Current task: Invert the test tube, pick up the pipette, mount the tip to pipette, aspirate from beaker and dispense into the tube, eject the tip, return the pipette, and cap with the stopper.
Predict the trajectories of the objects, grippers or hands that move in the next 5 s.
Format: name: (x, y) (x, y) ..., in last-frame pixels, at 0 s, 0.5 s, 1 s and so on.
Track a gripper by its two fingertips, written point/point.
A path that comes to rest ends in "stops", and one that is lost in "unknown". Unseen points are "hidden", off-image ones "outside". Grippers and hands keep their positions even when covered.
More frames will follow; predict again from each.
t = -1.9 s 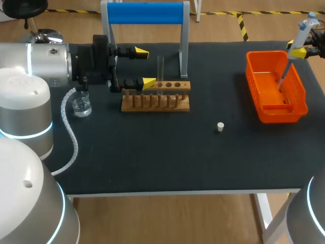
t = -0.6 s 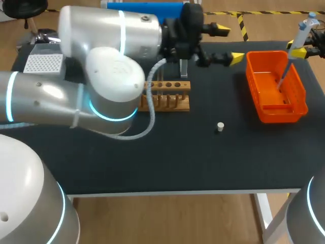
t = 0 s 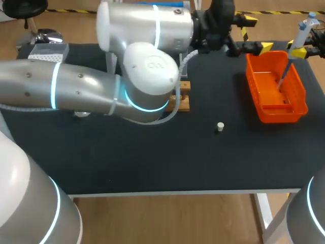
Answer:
robot's left gripper: (259, 23)/(272, 44) (278, 20)/(291, 40) (282, 24)/(290, 37) (286, 30)/(286, 30) (297, 24)/(297, 24) (305, 19)/(305, 19) (308, 18)/(308, 18) (307, 18)/(307, 18) (308, 17)/(308, 17) (308, 18)/(308, 18) (307, 21)/(307, 21)

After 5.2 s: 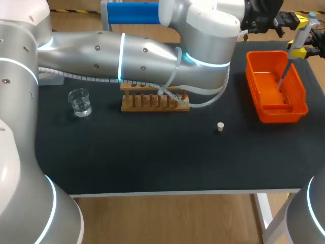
translucent pipette tip: (280, 84) (280, 84) (280, 84) (280, 84) (281, 85) (269, 96) (272, 102) stops
robot's left gripper: (308, 21)/(308, 21) (307, 20)/(307, 20) (306, 18)/(306, 18) (307, 19)/(307, 19) (305, 22)/(305, 22) (304, 26)/(304, 26) (303, 25)/(303, 25) outside/(311, 5) outside/(294, 11) (261, 6)/(267, 29) (225, 33)/(234, 54)

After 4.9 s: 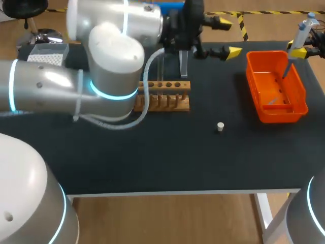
grey and blue pipette: (300, 41) (300, 41) (300, 41) (300, 41) (300, 41) (300, 41) (300, 41) (296, 42) (276, 49) (243, 59) (214, 65)
robot's left gripper: (232, 27)/(240, 49) (203, 50)/(213, 71) (190, 52)/(199, 72) (186, 51)/(195, 71) (185, 53)/(195, 72) (183, 55)/(193, 74) stops
robot's right gripper: (289, 52)/(286, 47) (289, 52)/(286, 47) (289, 52)/(286, 47) (289, 52)/(286, 47) (289, 52)/(286, 47) (289, 52)/(286, 47) (289, 52)/(286, 47) (288, 53)/(284, 48) (266, 61)/(263, 56) (231, 71)/(228, 66) (202, 78)/(200, 72)

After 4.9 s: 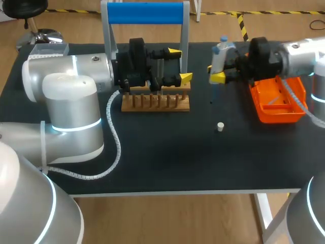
grey and blue pipette: (218, 65) (197, 67) (185, 67) (184, 67) stops
robot's left gripper: (182, 54)/(192, 74) (182, 54)/(192, 74) (182, 54)/(192, 74) (183, 56)/(191, 72) (185, 60)/(188, 65) stops
robot's right gripper: (208, 77)/(206, 72) (188, 77)/(185, 72) (176, 79)/(173, 73) (171, 78)/(170, 72) (172, 79)/(170, 73) (176, 83)/(172, 68) (207, 80)/(203, 61) (215, 46)/(217, 28) (191, 26)/(196, 12) (176, 25)/(182, 10) (170, 26)/(175, 11)

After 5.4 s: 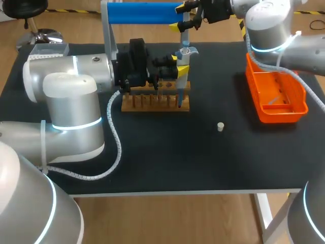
grey and blue pipette: (183, 70) (173, 65) (162, 61) (125, 47) (107, 37) (103, 27) (112, 22) (117, 19) (121, 17) (121, 15) (122, 14)
robot's left gripper: (186, 61)/(189, 67) (186, 61)/(189, 67) (173, 57)/(176, 62) (126, 40)/(130, 44) (99, 28)/(104, 31) (102, 18)/(108, 20) (112, 13)/(118, 14) (116, 8)/(122, 9) (118, 8)/(125, 10) (117, 11)/(124, 12) (117, 11)/(124, 12)

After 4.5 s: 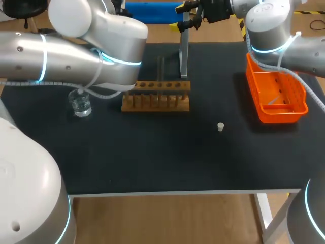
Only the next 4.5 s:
robot's left gripper: (117, 11)/(124, 12) (117, 11)/(124, 12) (118, 12)/(124, 13) (118, 14)/(125, 15) (111, 10)/(134, 13) (124, 7)/(147, 13) (136, 18)/(156, 31) (145, 33)/(156, 51) (151, 43)/(155, 61) (157, 51)/(162, 68)

